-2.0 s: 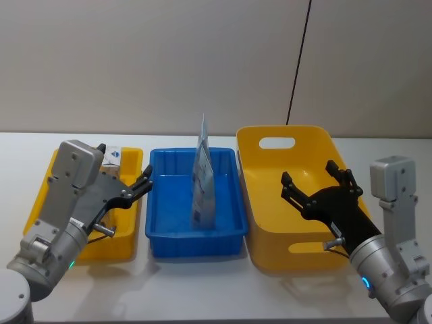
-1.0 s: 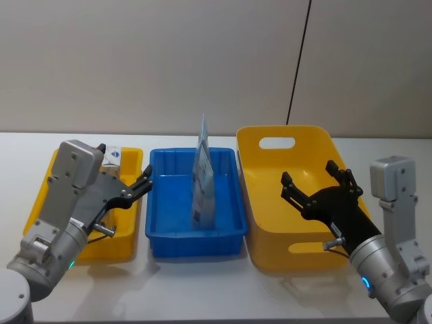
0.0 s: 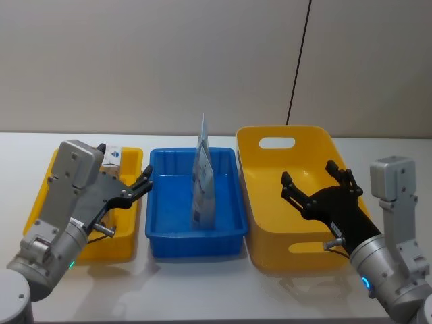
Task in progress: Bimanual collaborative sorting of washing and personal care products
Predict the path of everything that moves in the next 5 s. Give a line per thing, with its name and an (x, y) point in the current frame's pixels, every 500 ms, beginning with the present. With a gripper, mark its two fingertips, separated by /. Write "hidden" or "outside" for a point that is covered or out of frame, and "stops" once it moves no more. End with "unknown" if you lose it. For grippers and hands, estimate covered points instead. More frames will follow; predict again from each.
robot's left gripper: (105, 147)/(148, 168) (104, 150)/(148, 171) (94, 168)/(138, 186) (90, 174)/(133, 190) (81, 180)/(124, 194) (86, 182)/(127, 195) (84, 180)/(124, 194) (84, 180)/(124, 195) (82, 182)/(122, 198) (83, 186)/(121, 202) (84, 196)/(120, 210)

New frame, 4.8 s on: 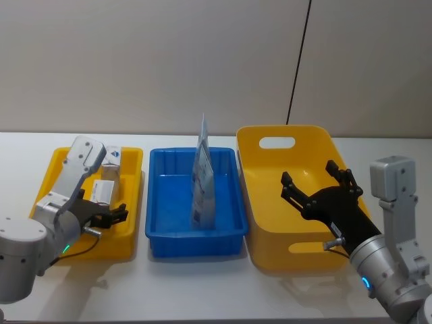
small white box: (103, 203) (101, 203) (101, 202) (101, 202) (107, 185) (118, 177) (131, 173) (147, 173) (171, 190) (195, 207) (201, 213)
robot's left gripper: (83, 193)/(121, 208) (89, 200)/(115, 210) (94, 203)/(109, 209) (94, 204)/(109, 209) (99, 188)/(114, 195) (103, 159)/(117, 169) (118, 152)/(130, 165) (143, 162)/(152, 177) (173, 181)/(179, 198) (193, 195)/(197, 212) (203, 203)/(206, 221)

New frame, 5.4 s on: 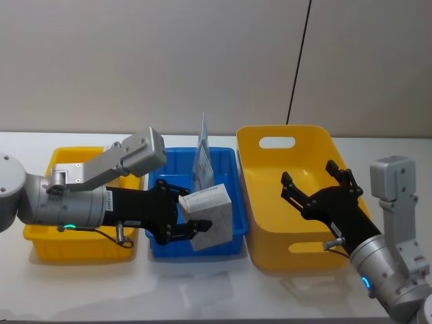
robot's right gripper: (285, 174)/(329, 162) (285, 174)/(329, 162) (285, 174)/(328, 162) (278, 177)/(320, 159) (271, 188)/(307, 160) (265, 211)/(290, 172) (255, 240)/(271, 193) (242, 245)/(256, 197) (227, 245)/(242, 197) (216, 247)/(230, 200) (209, 241)/(221, 196)

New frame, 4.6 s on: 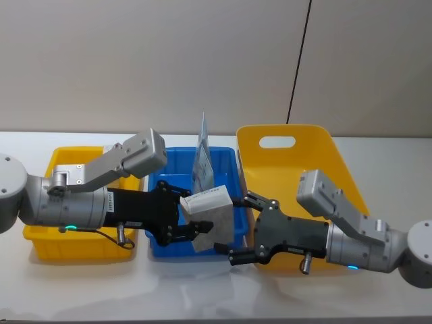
small white box: (208, 219) (208, 219) (208, 219) (208, 219) (209, 221) (211, 220) (214, 216) (220, 211) (244, 202) (269, 180) (290, 158)
robot's left gripper: (206, 207)/(210, 224) (206, 207)/(210, 224) (206, 207)/(210, 225) (207, 207)/(210, 225) (207, 207)/(210, 225) (206, 206)/(210, 225) (205, 195)/(212, 236) (204, 193)/(212, 239) (202, 194)/(211, 239) (189, 189)/(202, 231) (179, 191)/(197, 230)
robot's right gripper: (215, 246)/(228, 200) (208, 241)/(219, 196) (203, 246)/(212, 201) (203, 243)/(208, 211) (204, 238)/(207, 219) (204, 238)/(207, 220) (204, 235)/(207, 218) (212, 225)/(216, 209) (235, 215)/(241, 200) (259, 193)/(268, 180) (277, 168)/(290, 158)

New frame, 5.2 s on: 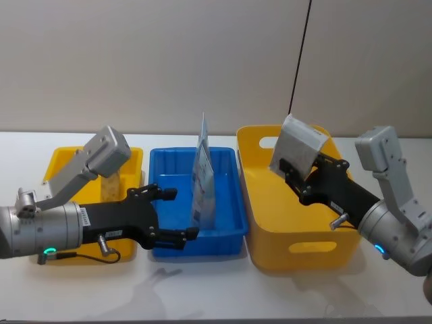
small white box: (298, 149) (315, 136) (328, 144) (332, 152) (329, 152) (325, 168) (319, 183) (314, 203) (309, 204) stops
robot's left gripper: (176, 193)/(196, 232) (164, 196)/(190, 232) (151, 196)/(180, 232) (146, 195)/(176, 232) stops
robot's right gripper: (284, 160)/(298, 150) (302, 146)/(318, 140) (316, 156)/(333, 153) (320, 162)/(337, 159) (317, 162)/(333, 158) (315, 182)/(331, 177) (314, 190)/(329, 186) (305, 196)/(338, 186) (301, 198)/(342, 186) stops

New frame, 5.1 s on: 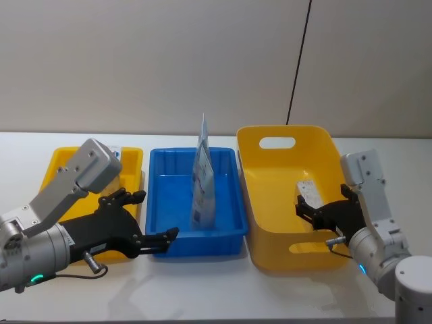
robot's right gripper: (300, 198)/(342, 186) (292, 192)/(331, 178) (273, 180)/(311, 162) (250, 177)/(287, 158) (229, 187)/(266, 168) (215, 193)/(252, 172) (205, 196)/(242, 176) (202, 194)/(238, 176) (199, 186)/(235, 168) (191, 188)/(225, 168) (190, 189)/(220, 171)

